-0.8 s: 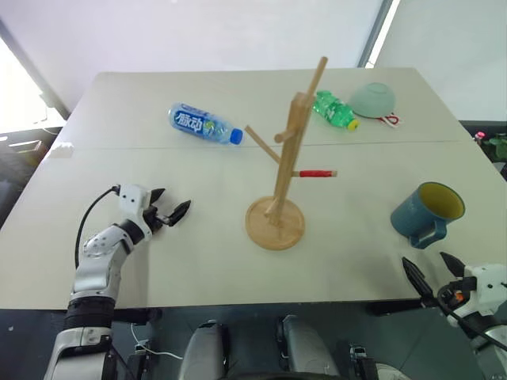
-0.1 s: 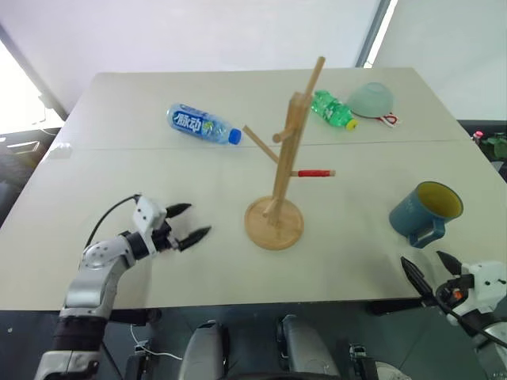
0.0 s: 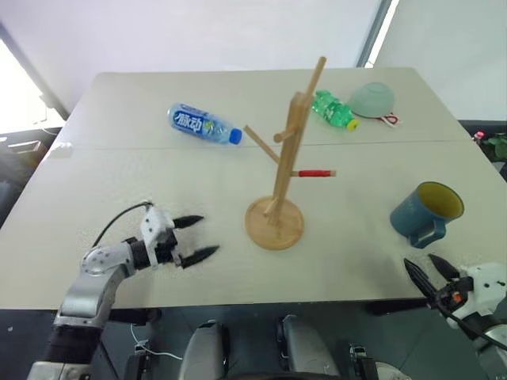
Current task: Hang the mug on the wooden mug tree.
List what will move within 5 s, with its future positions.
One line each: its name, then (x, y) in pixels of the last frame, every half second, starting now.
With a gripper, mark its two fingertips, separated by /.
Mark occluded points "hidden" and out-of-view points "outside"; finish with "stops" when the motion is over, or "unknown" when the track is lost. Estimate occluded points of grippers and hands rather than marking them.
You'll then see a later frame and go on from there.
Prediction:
blue mug with yellow interior: (427, 215) (428, 213) (432, 212) (435, 213) (435, 213) (439, 214) (392, 211) (345, 209) (319, 205) (306, 206) (298, 207)
left gripper: (204, 217)/(219, 246) (234, 225)/(245, 262) (255, 230)/(263, 272) (258, 230)/(266, 272) (261, 224)/(269, 266) (261, 221)/(270, 263) (248, 203)/(258, 243) (235, 185)/(245, 223) (232, 171)/(242, 210) (234, 164)/(244, 204) (235, 163)/(246, 203)
right gripper: (404, 258)/(429, 253) (415, 248)/(428, 246) (428, 245)/(438, 245) (436, 245)/(463, 246) (452, 232)/(480, 236) (452, 230)/(462, 230) (401, 205)/(405, 204) (350, 181)/(349, 177) (323, 169)/(321, 164) (312, 176)/(318, 151) (307, 180)/(321, 142)

